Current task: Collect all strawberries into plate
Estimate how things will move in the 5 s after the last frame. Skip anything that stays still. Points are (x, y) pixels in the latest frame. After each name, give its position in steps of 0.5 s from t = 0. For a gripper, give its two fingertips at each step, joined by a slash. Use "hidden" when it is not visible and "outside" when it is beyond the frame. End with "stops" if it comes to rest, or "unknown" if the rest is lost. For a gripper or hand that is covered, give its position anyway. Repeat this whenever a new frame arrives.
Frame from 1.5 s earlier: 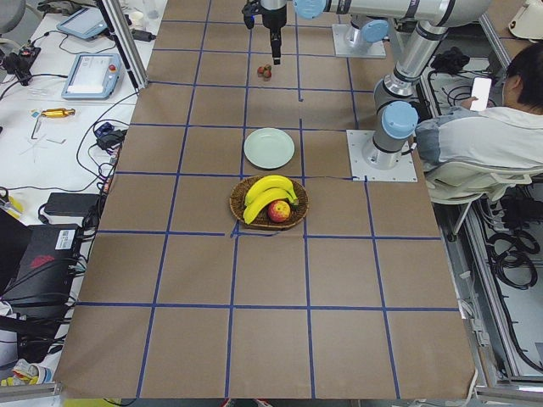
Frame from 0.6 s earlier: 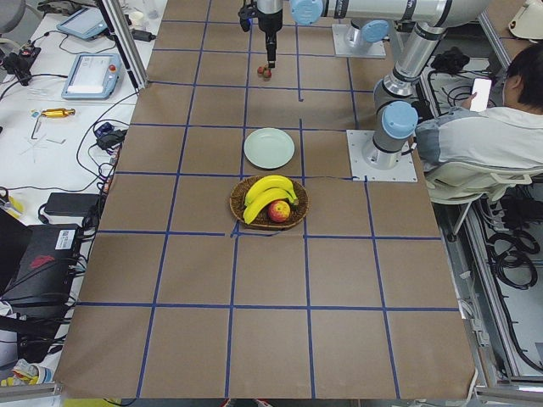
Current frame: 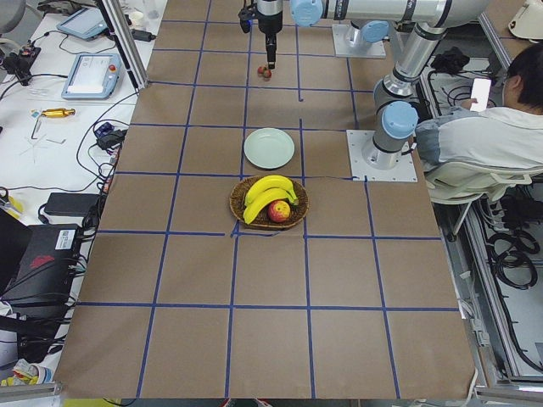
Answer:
robot's right gripper: outside outside outside outside (262, 11)/outside (255, 34)/(256, 23) (257, 50)/(261, 40) (256, 60)/(262, 49) (253, 68)/(259, 58) (255, 73)/(262, 64) (257, 75)/(262, 67)

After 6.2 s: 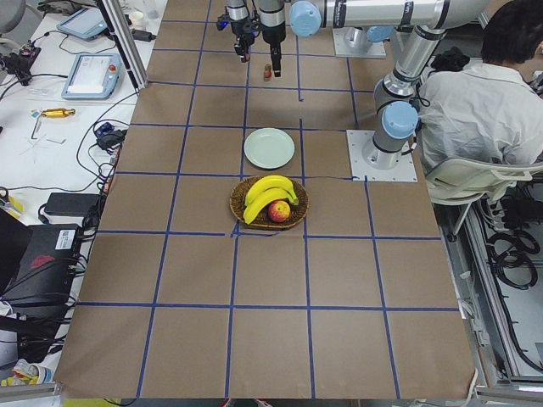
red strawberry: (244, 58) (249, 70) (254, 82) (258, 92) (259, 95) stops
robot's right gripper: (244, 63)/(246, 59) (248, 79)/(250, 75) (254, 95)/(256, 92) (259, 101)/(260, 98) (258, 102)/(261, 95) (254, 89)/(258, 78) (252, 63)/(257, 50) (253, 55)/(265, 44) (256, 62)/(270, 52) (258, 67)/(273, 59) (259, 69)/(274, 61)

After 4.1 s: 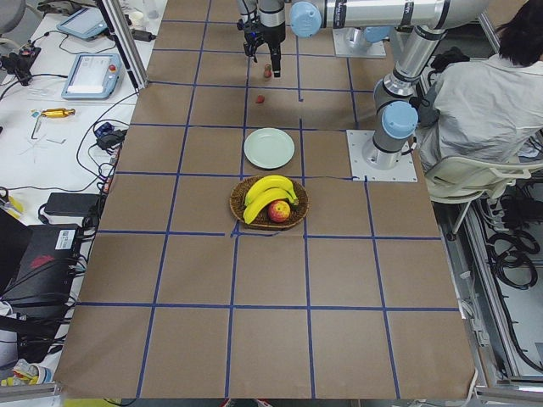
red strawberry: (267, 68) (267, 68) (267, 68) (267, 68) (265, 63) (263, 65) (263, 74) (263, 84) (266, 89) stops
robot's right gripper: (257, 64)/(271, 55) (258, 68)/(274, 60) (260, 69)/(274, 62) (262, 70)/(273, 64) (262, 65)/(267, 63) (248, 56)/(253, 54) (254, 73)/(259, 70) (259, 88)/(264, 85) (261, 92)/(266, 89) (262, 93)/(269, 88) (257, 87)/(270, 79)

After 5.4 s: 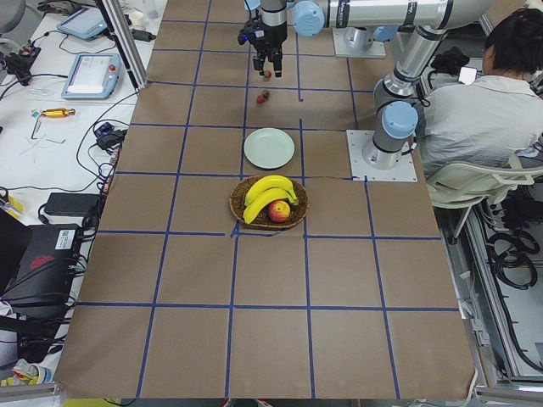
red strawberry: (267, 74) (267, 74) (267, 74) (267, 74) (267, 74) (265, 76) (262, 79) (259, 82) (260, 89) (265, 99) (266, 102)
robot's right gripper: (261, 76)/(270, 64) (265, 72)/(267, 59) (268, 75)/(266, 63) (271, 78)/(269, 66) (272, 77)/(270, 72) (265, 73)/(265, 69) (255, 68)/(255, 65) (261, 83)/(261, 79) (267, 94)/(266, 91) (271, 99)/(270, 95) (273, 102)/(271, 94)

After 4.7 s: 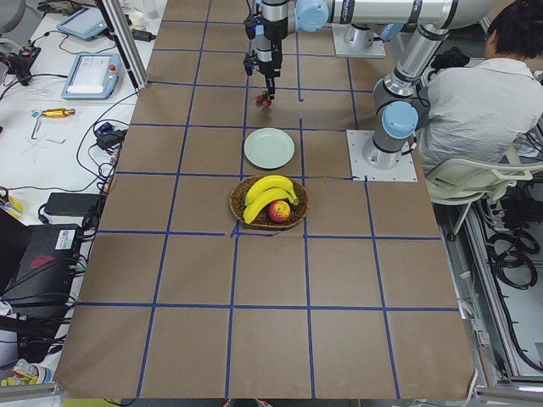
robot's left gripper: (277, 78)/(276, 63) (277, 78)/(276, 63) (278, 78)/(276, 63) (276, 79)/(275, 64) (269, 81)/(268, 65) (265, 83)/(264, 67) (264, 90)/(264, 74) (267, 93)/(265, 77) (269, 101)/(266, 86) (271, 106)/(268, 93) (271, 107)/(270, 98)
robot's right gripper: (272, 100)/(271, 96) (272, 98)/(270, 87) (264, 63)/(263, 50) (261, 24)/(260, 10) (267, 4)/outside outside (274, 1)/outside (274, 6)/outside (274, 10)/outside stops

